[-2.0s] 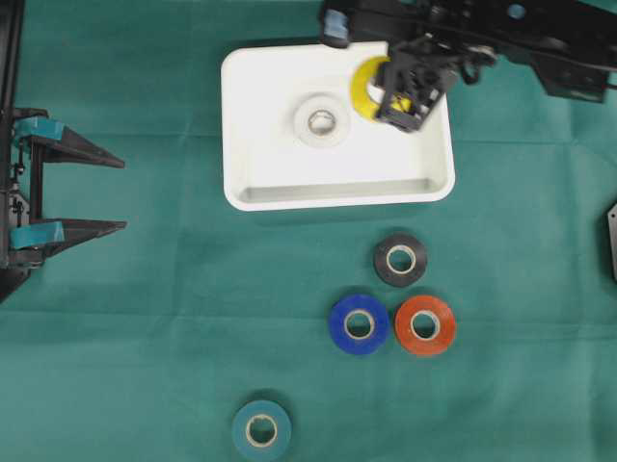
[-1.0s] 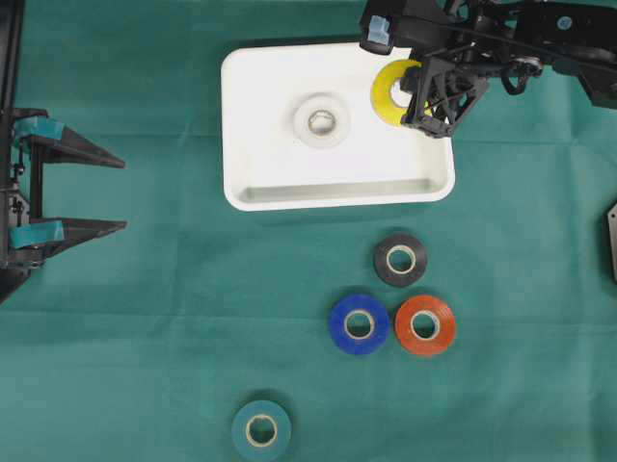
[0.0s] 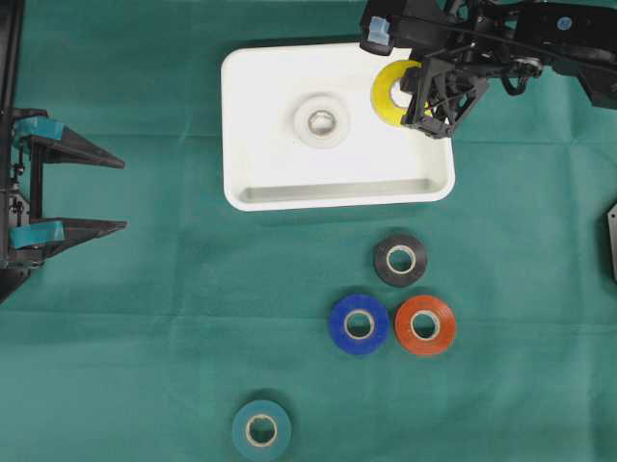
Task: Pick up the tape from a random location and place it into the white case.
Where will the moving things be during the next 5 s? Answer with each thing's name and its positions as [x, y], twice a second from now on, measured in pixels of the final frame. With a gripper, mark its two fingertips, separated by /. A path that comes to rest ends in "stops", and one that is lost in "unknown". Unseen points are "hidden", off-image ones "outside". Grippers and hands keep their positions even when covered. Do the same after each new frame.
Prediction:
yellow tape roll: [402, 93] [400, 97] [394, 112] [387, 131] [384, 141] stops
robot's right gripper: [397, 81]/[408, 58] [395, 82]/[406, 60] [384, 113]/[395, 93] [377, 124]/[388, 105] [373, 139]/[398, 91] [380, 134]/[406, 85] [396, 90]/[428, 34] [403, 76]/[437, 19] [376, 128]/[403, 67] [349, 216]/[361, 147] [398, 209]/[409, 137]

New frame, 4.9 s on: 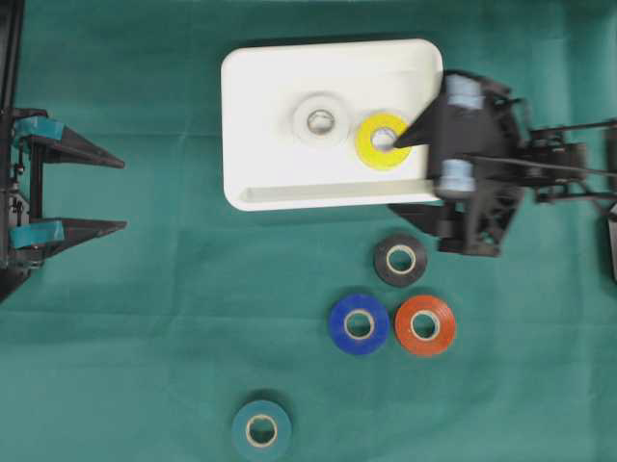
robot's left gripper: [123, 161]/[124, 230] [123, 158]/[124, 227] [123, 158]/[124, 227] [123, 158]/[124, 227] [125, 182]/[120, 251] [125, 209]/[112, 279] [148, 219]/[134, 289] [225, 232]/[214, 302] [322, 241]/[316, 313] [398, 227]/[397, 299] [418, 221]/[418, 292]
robot's right gripper: [385, 211]/[397, 140] [470, 207]/[478, 134] [508, 229]/[510, 161] [511, 234]/[511, 168] [511, 234]/[511, 168] [511, 234]/[511, 168] [510, 235]/[510, 168] [510, 235]/[510, 168] [509, 236]/[509, 169] stops

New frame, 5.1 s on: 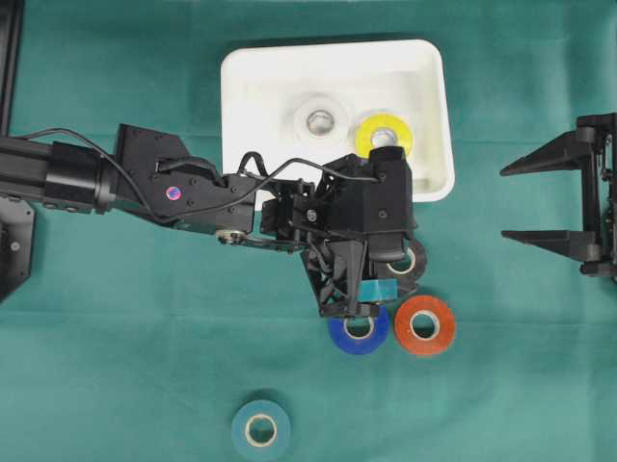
robot's left gripper: [416, 221]/[417, 292] [416, 221]/[413, 292] [422, 224]/[417, 296] [421, 226]/[416, 298] [427, 229]/[414, 301] [434, 235]/[408, 304] [433, 236]/[407, 304] [432, 236]/[406, 304] [428, 237]/[404, 303] [415, 234]/[394, 294] [408, 245]/[386, 302]

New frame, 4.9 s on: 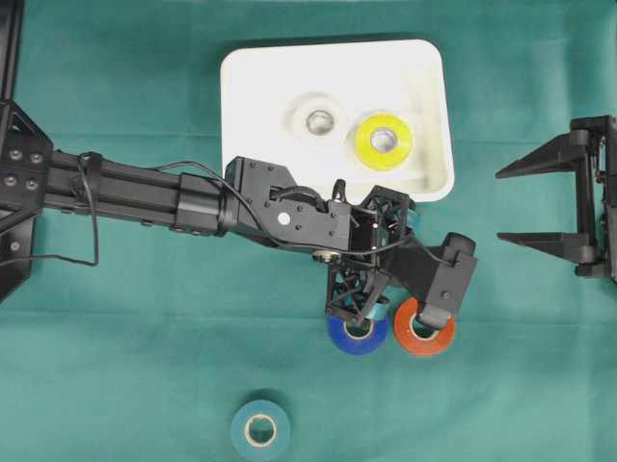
robot's left gripper: [408, 244]/[386, 301] [406, 251]/[384, 306] [405, 253]/[383, 307] [391, 283]/[386, 295] [389, 283]/[384, 293] [390, 283]/[385, 293] [389, 281]/[384, 291] [403, 268]/[397, 280] [409, 260]/[403, 273] [415, 257]/[408, 271] [415, 258]/[409, 271]

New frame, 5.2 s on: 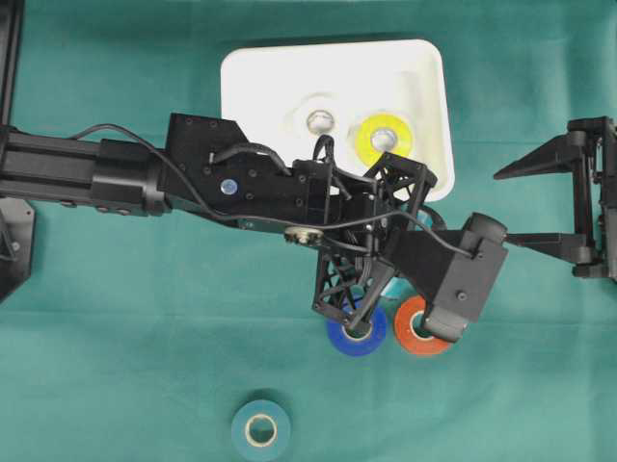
black tape roll: hidden hidden hidden hidden hidden hidden [264, 99] [270, 98] [270, 98] [272, 107] [279, 118]
robot's left gripper: [414, 257]/[408, 271] [407, 258]/[401, 272] [337, 254]/[333, 267] [267, 250]/[264, 264] [261, 249]/[259, 263] [265, 200]/[265, 214] [268, 120]/[269, 133] [279, 113]/[280, 126] [278, 114]/[280, 127] [280, 121]/[281, 134] [288, 133]/[290, 145]

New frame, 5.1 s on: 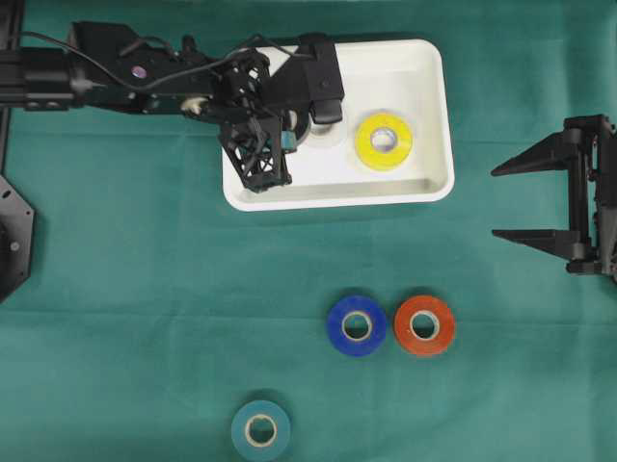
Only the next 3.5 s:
robot's left gripper: [291, 135]/[294, 146] [288, 144]/[290, 155] [285, 141]/[289, 160] [281, 122]/[292, 177] [277, 107]/[289, 166] [277, 80]/[290, 144] [283, 99]/[292, 164] [297, 157]/[296, 226]

